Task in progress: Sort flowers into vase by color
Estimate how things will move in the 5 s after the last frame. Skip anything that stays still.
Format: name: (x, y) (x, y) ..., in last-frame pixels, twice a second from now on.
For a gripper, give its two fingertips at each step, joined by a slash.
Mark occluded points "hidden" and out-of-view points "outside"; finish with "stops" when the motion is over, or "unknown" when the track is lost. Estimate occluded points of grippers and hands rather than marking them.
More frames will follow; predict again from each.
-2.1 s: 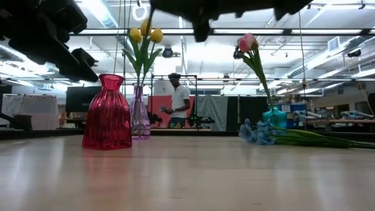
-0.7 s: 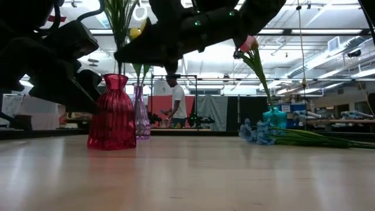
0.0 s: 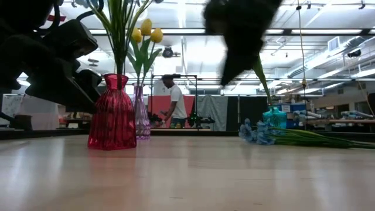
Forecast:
red ribbed glass vase: (112, 114) (112, 114) (112, 114) (112, 114) (112, 114) (115, 114) (118, 115) stops
blue flower bunch with green stems: (294, 137) (294, 137) (294, 137) (249, 129) (183, 21) (167, 28) (152, 35) (136, 42) (138, 48) stops
robot's left gripper: (111, 112)/(98, 112) (110, 113)/(97, 112) (110, 113)/(97, 111) (110, 113)/(97, 111) (109, 113)/(95, 111) (109, 112)/(96, 110) (111, 110)/(99, 107) (113, 108)/(101, 105) (113, 107)/(101, 104) (105, 77)/(90, 71) (99, 40)/(86, 30)
robot's right gripper: (216, 82)/(218, 87) outside/(374, 128) outside (309, 142)/(309, 142) (197, 59)/(197, 60) (156, 19)/(156, 20) (124, 37)/(124, 38) (127, 64)/(129, 66) (139, 58)/(142, 63) (186, 56)/(188, 60) (237, 36)/(237, 41)

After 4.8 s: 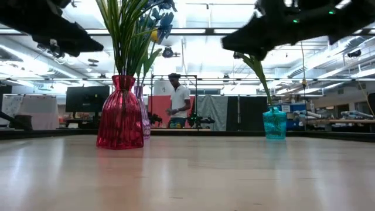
robot's left gripper: (103, 49)/(90, 40) (96, 37)/(82, 28) (89, 44)/(76, 33) (85, 45)/(71, 34) (79, 41)/(55, 25) (70, 32)/(38, 19) (76, 21)/(59, 16) (85, 23)/(73, 18) (94, 35)/(86, 30) (93, 31)/(86, 25) (93, 31)/(86, 25)
robot's right gripper: (219, 42)/(220, 47) (249, 38)/(249, 43) (266, 28)/(265, 33) (275, 32)/(273, 36) (284, 43)/(282, 47) (290, 37)/(290, 39) (289, 39)/(289, 40) (290, 47)/(290, 47) (288, 52)/(288, 52) stops

